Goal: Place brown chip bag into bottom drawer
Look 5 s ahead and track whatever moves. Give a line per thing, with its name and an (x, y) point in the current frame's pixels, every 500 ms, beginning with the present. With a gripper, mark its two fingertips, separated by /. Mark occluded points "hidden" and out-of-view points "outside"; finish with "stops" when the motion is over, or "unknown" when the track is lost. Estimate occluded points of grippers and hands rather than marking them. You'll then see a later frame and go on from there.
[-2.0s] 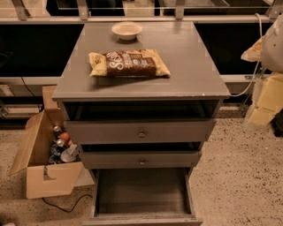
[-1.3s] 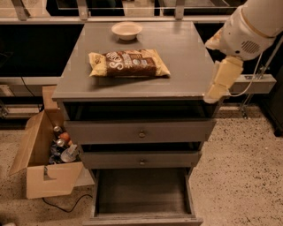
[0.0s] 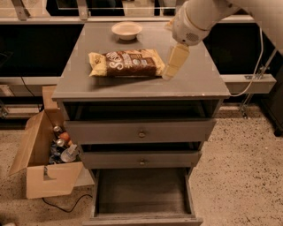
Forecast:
brown chip bag: (129, 64) (129, 64) (129, 64) (129, 64) (128, 64) (127, 64) (140, 63) (161, 63) (174, 74) (173, 82) (172, 104)
robot gripper: (166, 78)/(166, 27) (152, 74)/(150, 27) (143, 75)/(140, 33) (136, 78)/(134, 39) (130, 77)/(129, 47) (126, 71)/(127, 53) (139, 68)/(142, 53) (162, 68)/(165, 53) (175, 77)/(179, 62) (174, 85)/(178, 70) (175, 107)/(178, 93)

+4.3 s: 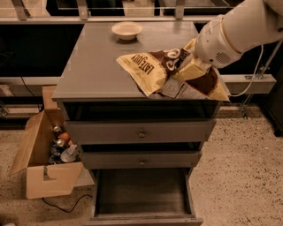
brown chip bag: (173, 74) (172, 97) (169, 125) (166, 147) (165, 148) (149, 173) (142, 179) (140, 181) (142, 185) (144, 189) (144, 190)
robot gripper: (174, 77)/(179, 62) (175, 99)/(178, 85) (172, 128)/(176, 113) (169, 149)/(173, 135) (168, 151)/(172, 137) (151, 174)/(154, 163) (144, 180)/(147, 170) (142, 183)/(145, 173) (143, 187)/(147, 179) (145, 191)/(148, 184) (145, 192)/(147, 185)

